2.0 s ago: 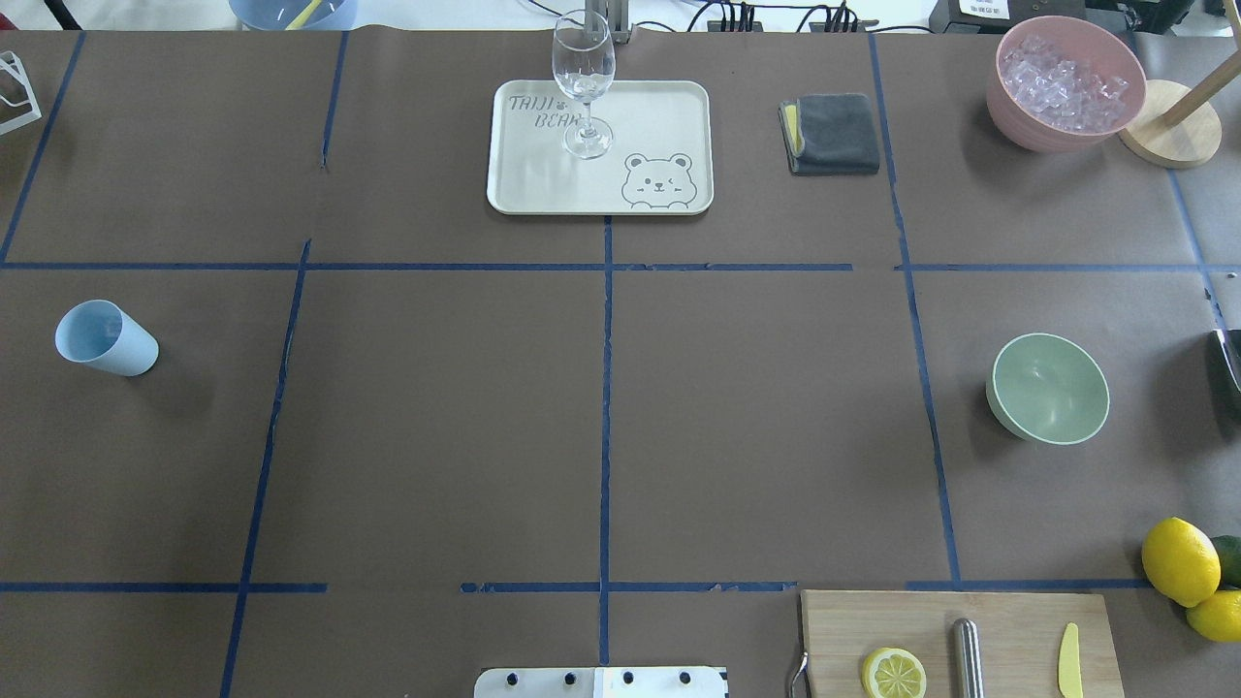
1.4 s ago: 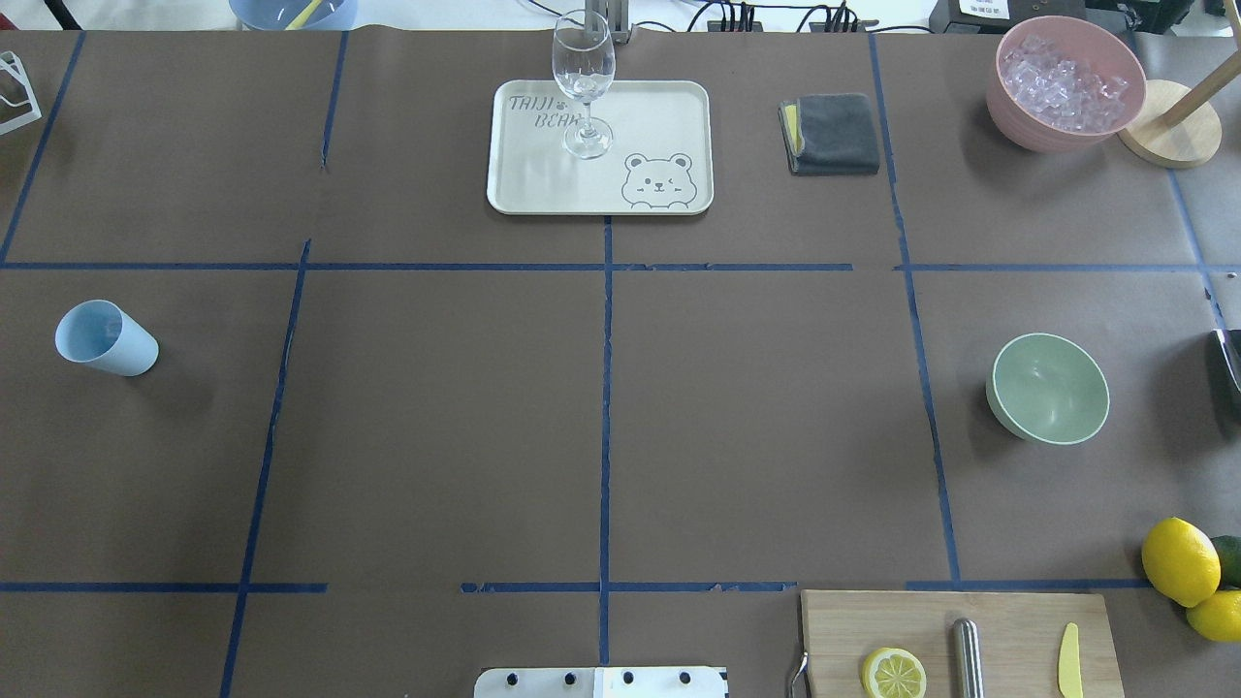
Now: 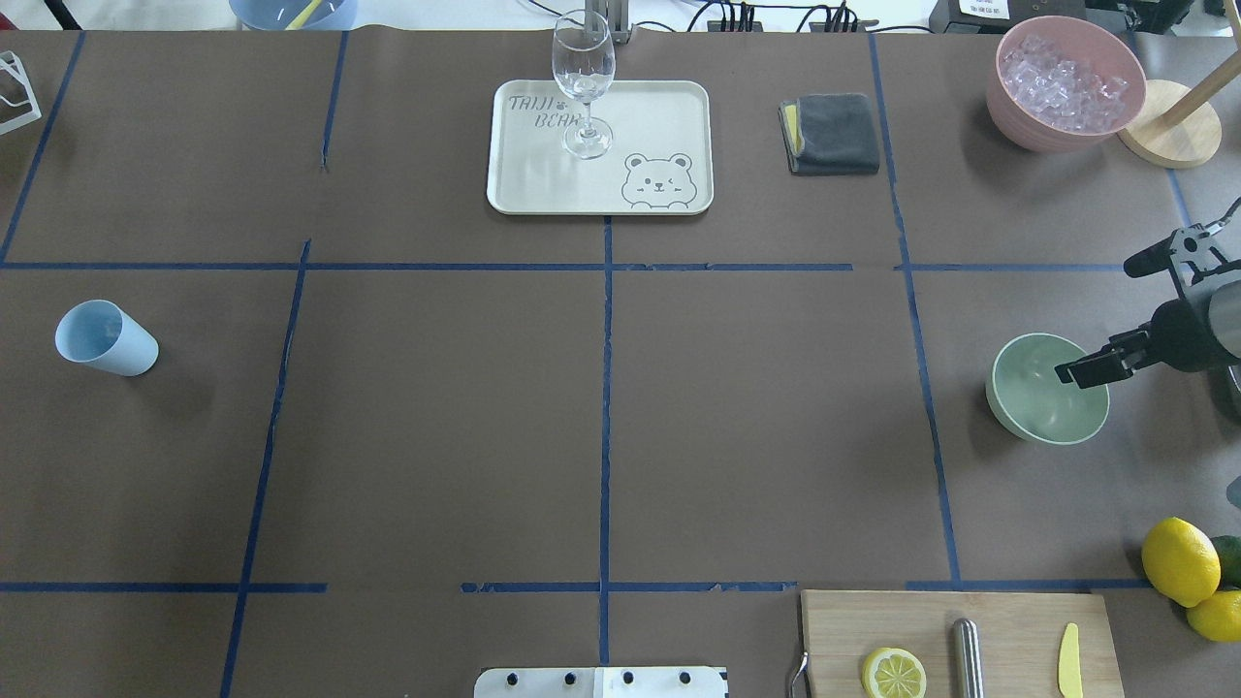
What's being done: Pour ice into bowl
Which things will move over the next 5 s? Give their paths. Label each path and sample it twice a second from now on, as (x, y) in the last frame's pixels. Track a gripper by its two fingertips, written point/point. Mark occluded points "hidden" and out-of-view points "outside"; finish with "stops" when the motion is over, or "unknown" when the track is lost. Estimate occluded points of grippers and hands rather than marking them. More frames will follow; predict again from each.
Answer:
green bowl: (1047, 388) (1044, 387) (1014, 378) (774, 322) (590, 335) (456, 357) stops
robot's right gripper: (1064, 370)/(1117, 342) (1066, 379)/(1092, 365) (1018, 338)/(1021, 337) (824, 310)/(826, 310) (628, 327)/(631, 327) (515, 352)/(519, 352) (504, 321)/(536, 321) (623, 209)/(696, 199) (903, 159)/(967, 129) (1205, 167)/outside outside

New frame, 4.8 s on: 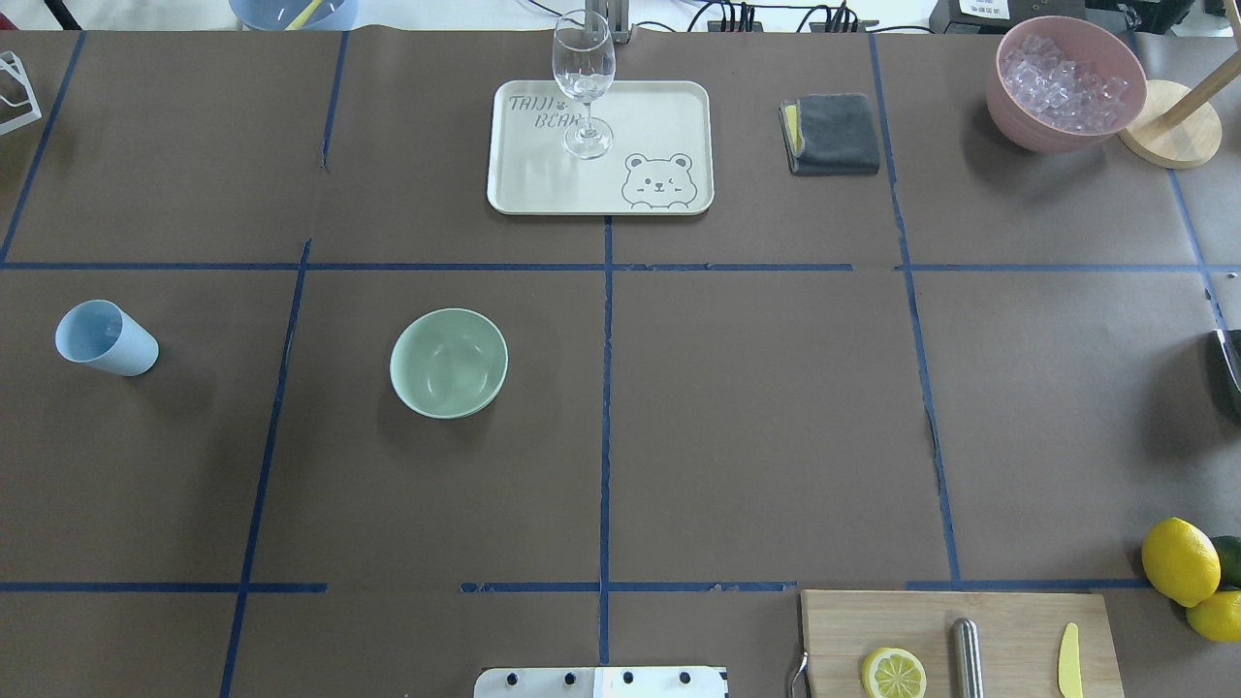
light blue cup: (107, 339) (107, 339) (107, 339) (107, 339) (107, 339) (107, 339) (107, 339) (104, 336) (103, 330) (107, 322) (112, 310)
robot's left gripper: outside outside/(15, 202) (22, 294)/(97, 296) (25, 341)/(102, 337) (31, 356)/(109, 354) (59, 361)/(135, 360) (66, 361)/(141, 360) (69, 336)/(143, 331) (73, 324)/(146, 318) (92, 321)/(160, 315) (109, 305)/(162, 303)

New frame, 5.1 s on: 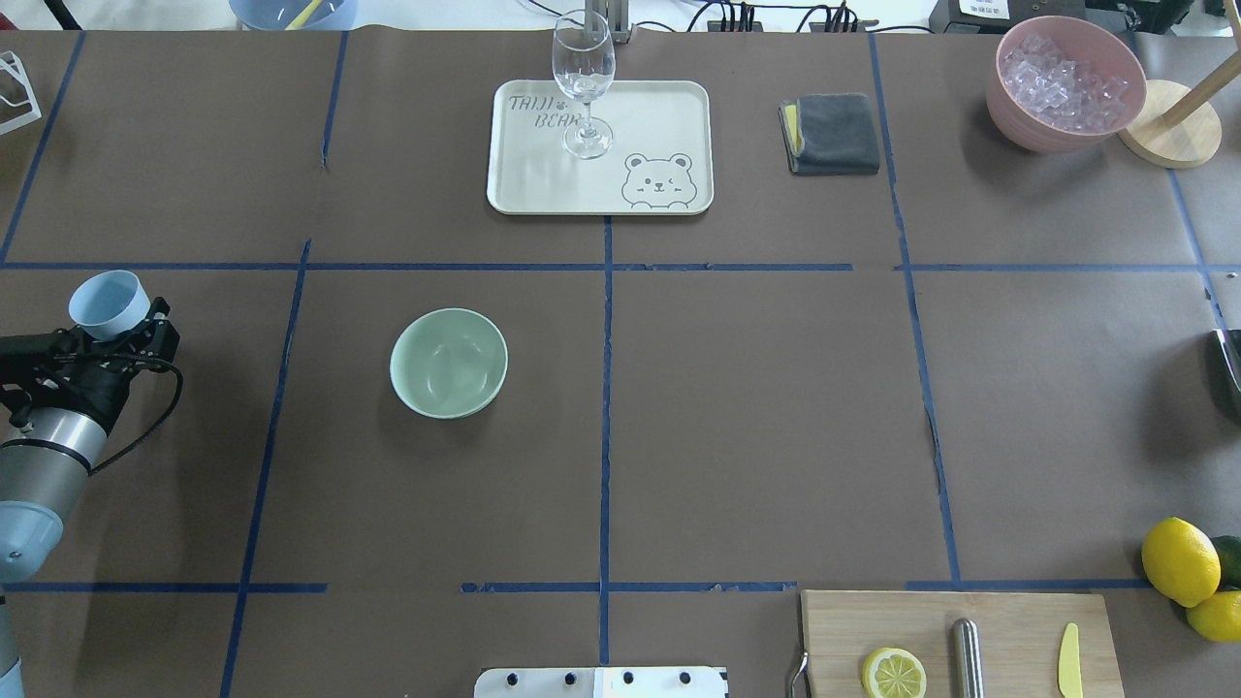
light blue cup: (112, 308) (173, 292) (273, 278) (307, 291) (340, 304) (358, 304) (375, 304) (378, 304) (382, 302) (397, 307) (416, 310)
clear ice cubes: hidden hidden hidden hidden hidden hidden (425, 337) (456, 372) stops
robot's left gripper: (114, 302)/(169, 302) (197, 275)/(254, 293) (252, 260)/(306, 291) (292, 280)/(337, 317) (326, 269)/(354, 310) (372, 265)/(380, 305) (385, 268)/(378, 304) (389, 270)/(377, 304) (390, 269)/(378, 303) (403, 271)/(405, 311) (408, 279)/(438, 326)

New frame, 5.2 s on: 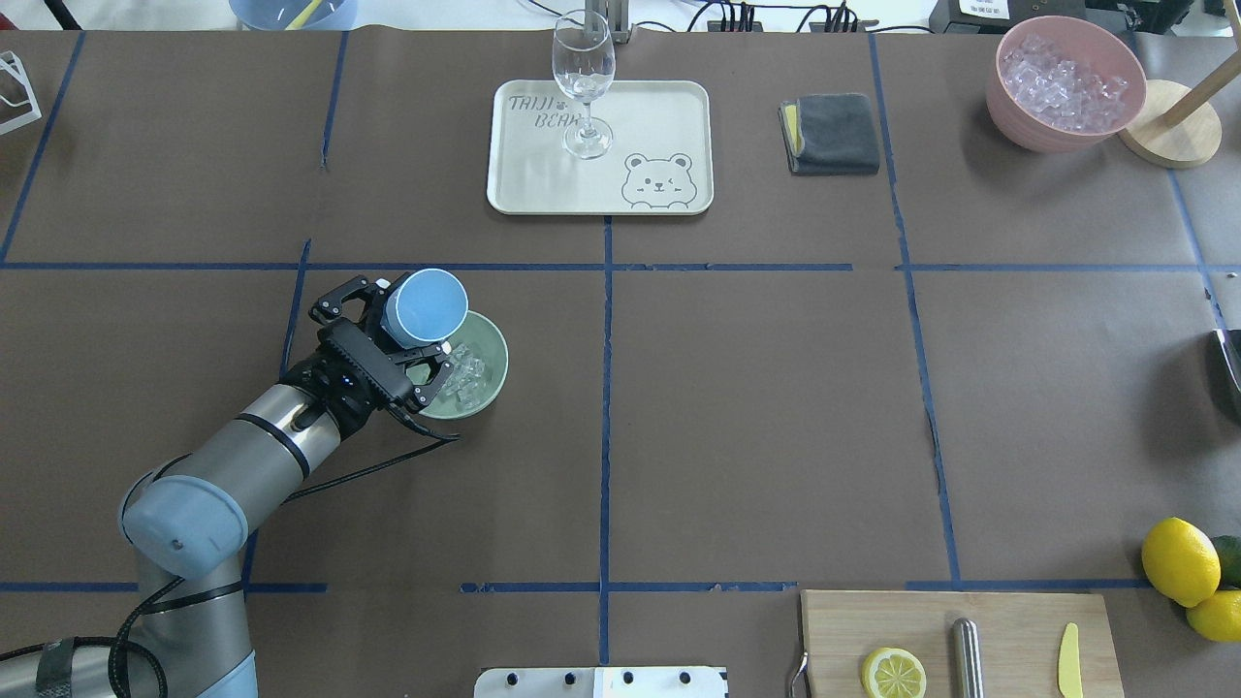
light blue cup: (423, 310) (373, 299) (215, 281) (90, 276) (8, 278) (29, 297) (83, 326) (98, 338) (103, 346) stops
robot's left gripper: (406, 284)/(446, 327) (356, 295)/(406, 314) (213, 283)/(262, 284) (56, 281)/(105, 273) (4, 278)/(55, 269) (36, 300)/(87, 293) (89, 324)/(139, 320) (90, 334)/(146, 330) (81, 333)/(150, 332) (67, 318)/(139, 325) (28, 280)/(104, 294)

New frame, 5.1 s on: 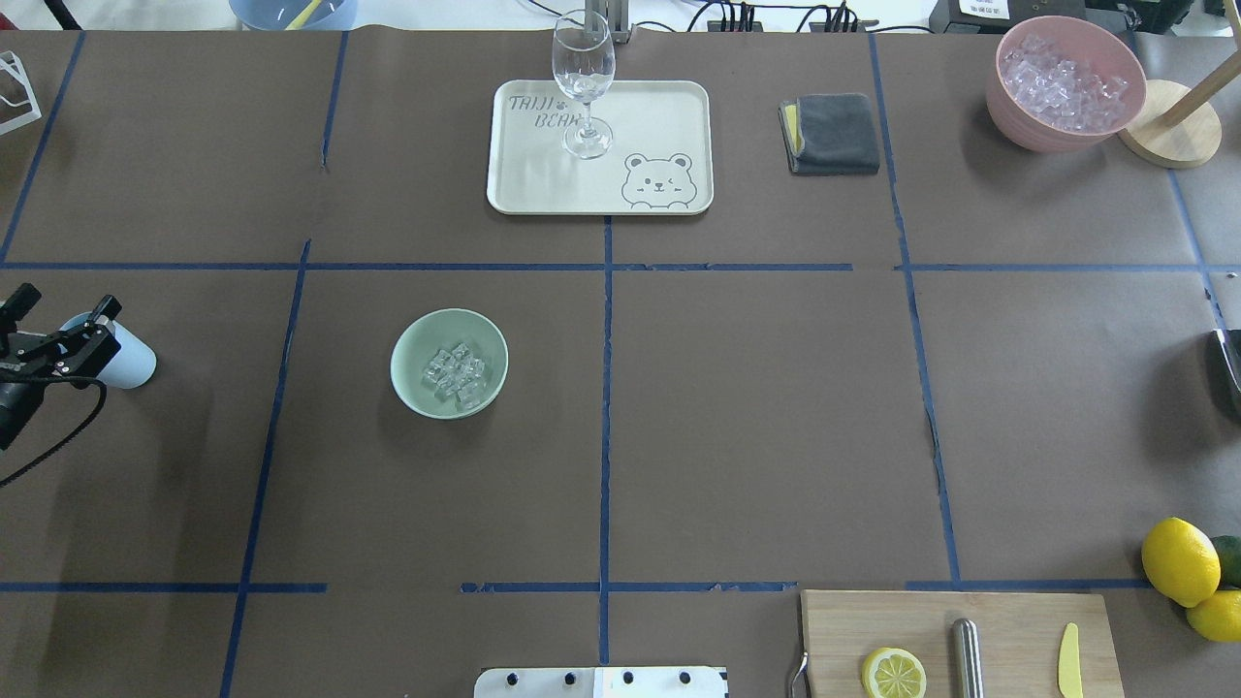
green bowl: (448, 363) (448, 363) (448, 363) (448, 363) (448, 363) (448, 363) (448, 363) (448, 363) (448, 363) (436, 360) (461, 317)
clear ice cubes: (454, 376) (454, 376) (454, 376) (454, 376) (454, 376) (454, 376) (454, 376) (454, 376) (454, 376) (442, 373) (465, 333)
robot's left gripper: (21, 273)/(99, 289) outside/(24, 237) outside outside outside outside outside outside outside outside outside
robot's right gripper: outside outside outside (1220, 201)/outside (977, 204)/(1040, 180) (737, 266)/(808, 250) (552, 298)/(635, 290) (464, 333)/(537, 327) (479, 349)/(537, 346) (501, 355)/(505, 354) (513, 314)/(517, 314)

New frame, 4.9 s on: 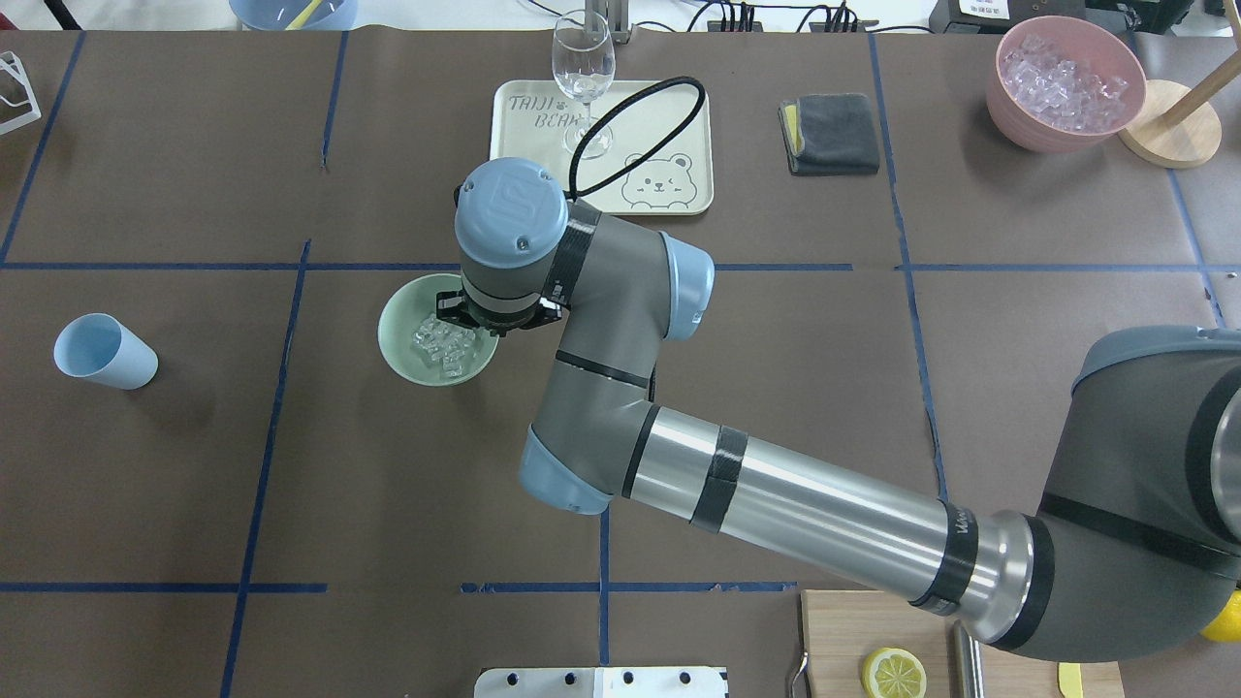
green bowl: (438, 330) (581, 261) (739, 234) (861, 286) (984, 339) (1044, 364) stops
clear ice cubes: (444, 345) (576, 279) (725, 252) (845, 302) (964, 353) (1023, 378) stops
robot's right gripper: (503, 325)/(507, 325) (632, 255)/(635, 255) (792, 226)/(795, 225) (985, 276)/(988, 276) (1080, 345)/(1083, 344) (1084, 349)/(1086, 348) (1092, 316)/(1131, 307) outside outside outside outside

